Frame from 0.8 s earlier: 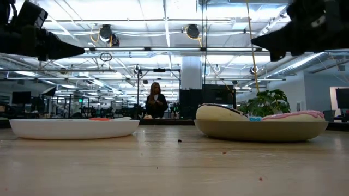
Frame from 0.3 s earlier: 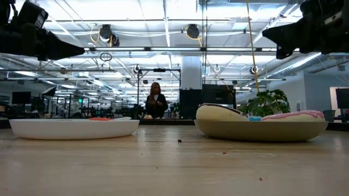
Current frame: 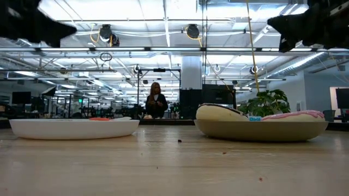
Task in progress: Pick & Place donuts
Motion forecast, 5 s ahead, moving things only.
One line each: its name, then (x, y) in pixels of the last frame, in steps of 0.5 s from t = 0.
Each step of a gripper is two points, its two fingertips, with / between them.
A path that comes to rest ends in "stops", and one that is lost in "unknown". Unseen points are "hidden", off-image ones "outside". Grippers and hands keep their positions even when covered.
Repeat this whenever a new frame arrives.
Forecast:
robot's left gripper: (79, 32)/(79, 32) (84, 36)/(84, 36) (86, 48)/(86, 48) (86, 51)/(86, 51) (86, 58)/(86, 58) (87, 61)/(86, 61) (88, 59)/(86, 58) stops
robot's right gripper: (274, 34)/(274, 34) (288, 28)/(287, 28) (289, 48)/(289, 48) (289, 45)/(289, 45) (288, 37)/(288, 37) (280, 59)/(280, 59) stops

